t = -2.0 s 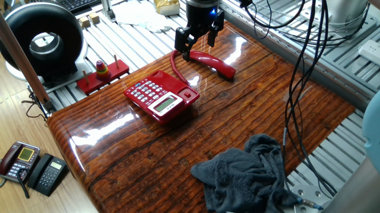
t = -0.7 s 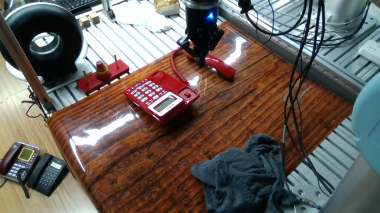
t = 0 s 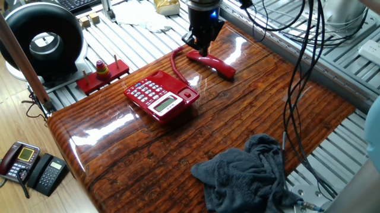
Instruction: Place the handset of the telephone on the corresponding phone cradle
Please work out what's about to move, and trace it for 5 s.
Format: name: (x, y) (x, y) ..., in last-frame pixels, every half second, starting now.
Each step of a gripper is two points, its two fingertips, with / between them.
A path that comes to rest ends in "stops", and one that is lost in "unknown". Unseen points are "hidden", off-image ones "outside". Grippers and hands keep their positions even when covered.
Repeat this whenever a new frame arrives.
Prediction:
gripper: (203, 55)/(203, 55) (207, 56)/(207, 56) (206, 57)/(207, 57) (209, 56)/(210, 56) (213, 48)/(214, 48) (213, 43)/(215, 42) (212, 45)/(215, 42) (209, 48)/(216, 43) (210, 49)/(217, 43) (209, 52)/(216, 46) (208, 53)/(215, 46)

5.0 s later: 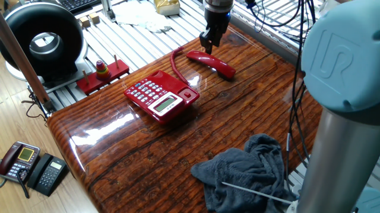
gripper: (208, 53)/(215, 47) (205, 55)/(212, 49) (206, 57)/(213, 50) (210, 55)/(218, 48) (209, 54)/(217, 47) (207, 58)/(215, 52) (207, 59)/(216, 51) (204, 60)/(215, 52) (204, 60)/(215, 53) (204, 62)/(215, 54) (204, 64)/(215, 57)

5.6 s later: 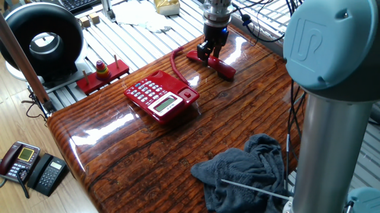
red telephone handset: (213, 63) (213, 63) (213, 63) (213, 63) (210, 62) (208, 62) (204, 62) (199, 62) (198, 62) (198, 60) (197, 58)
gripper: (204, 65)/(215, 58) (205, 66)/(214, 60) (205, 65)/(213, 60) (205, 65)/(213, 60) (205, 63)/(212, 59) (200, 63)/(209, 59) (197, 62)/(205, 59) (192, 64)/(200, 60) (192, 63)/(199, 60) (192, 61)/(198, 57) (191, 59)/(197, 56)

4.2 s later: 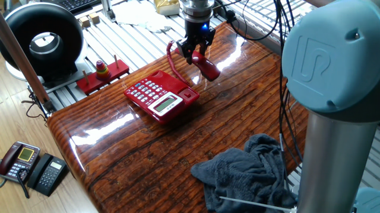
red telephone handset: (198, 62) (197, 59) (197, 58) (192, 59) (185, 61) (180, 63) (176, 66) (173, 70) (172, 72) (173, 75) (174, 77)
gripper: (192, 62)/(199, 59) (192, 60)/(198, 56) (191, 59)/(197, 56) (186, 59)/(192, 56) (178, 62)/(184, 59) (174, 64)/(180, 61) (170, 67)/(175, 64) (167, 70)/(172, 67) (166, 71)/(171, 69) (166, 74)/(170, 72) (167, 76)/(171, 74)

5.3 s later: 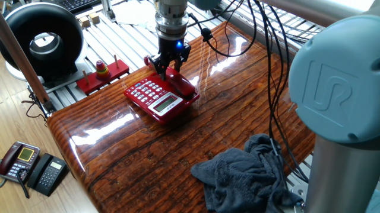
gripper: (168, 77)/(171, 76) (168, 80)/(172, 79) (161, 80)/(175, 75) (158, 80)/(173, 75) (160, 79)/(175, 73) (163, 76)/(178, 69) (165, 71)/(179, 65) (177, 62)/(177, 61) (181, 57)/(181, 57) stops

